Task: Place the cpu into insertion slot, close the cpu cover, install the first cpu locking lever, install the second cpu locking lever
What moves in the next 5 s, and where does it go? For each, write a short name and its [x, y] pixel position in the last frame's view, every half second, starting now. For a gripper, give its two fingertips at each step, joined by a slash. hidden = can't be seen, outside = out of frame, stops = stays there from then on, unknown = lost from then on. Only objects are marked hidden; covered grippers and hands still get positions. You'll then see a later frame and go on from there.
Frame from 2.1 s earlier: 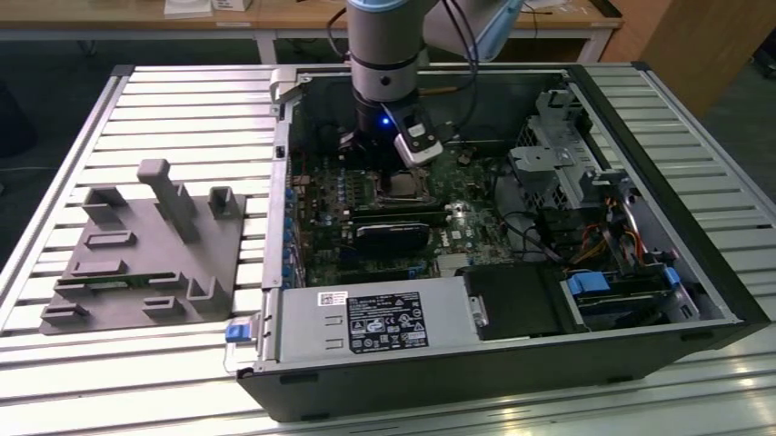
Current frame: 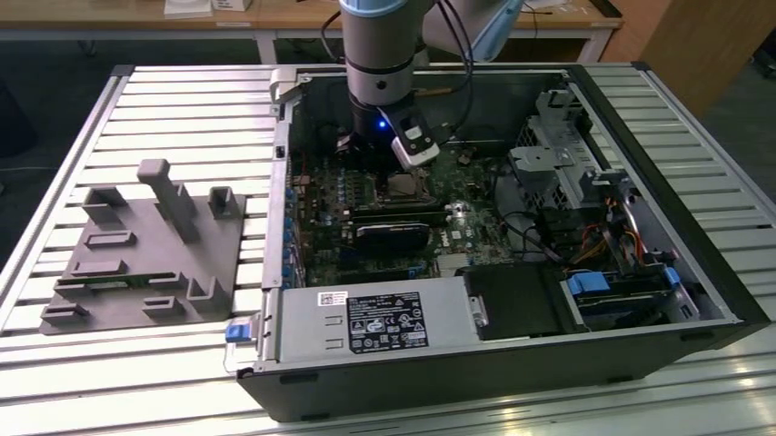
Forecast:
gripper: [384, 192]/[384, 192] [384, 192]/[383, 192] [384, 192]/[384, 192] [384, 188]/[384, 188] [384, 183]/[384, 183] [386, 182]/[386, 182] [397, 181]/[396, 181] [407, 181]/[406, 181] [407, 179]/[407, 179] [408, 173]/[407, 173] [408, 170]/[408, 170]

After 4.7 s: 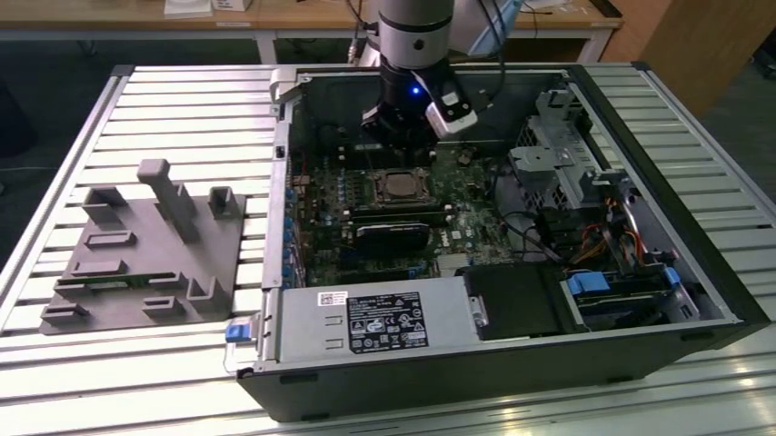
gripper: [408, 171]/[408, 171] [408, 170]/[408, 170] [408, 170]/[408, 170] [408, 170]/[407, 170] [403, 170]/[402, 170] [392, 171]/[391, 171] [378, 171]/[378, 171] [366, 172]/[366, 172] [354, 171]/[353, 171] [353, 164]/[352, 164] [352, 156]/[352, 156]

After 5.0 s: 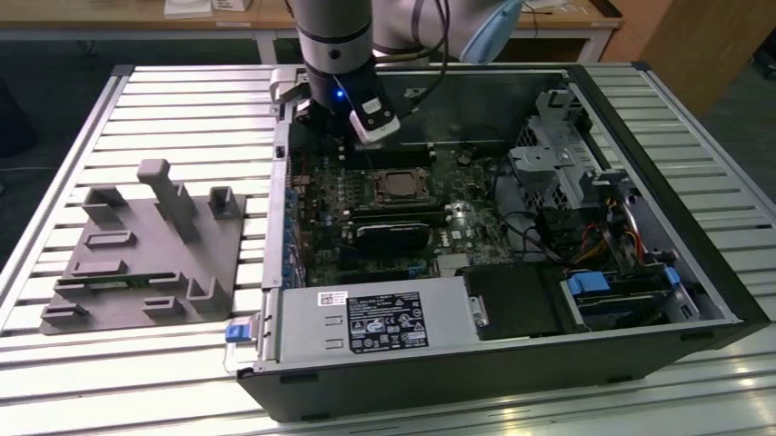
second metal CPU locking lever: [367, 155] [368, 154] [371, 153] [380, 153] [390, 157] [395, 159] stops
gripper: [352, 156]/[352, 156] [352, 153]/[351, 153] [362, 152]/[361, 152] [377, 152]/[376, 152] [389, 151]/[389, 151] [389, 151]/[389, 151] [393, 153]/[392, 153] [395, 156]/[395, 156] [395, 158]/[395, 158] stops

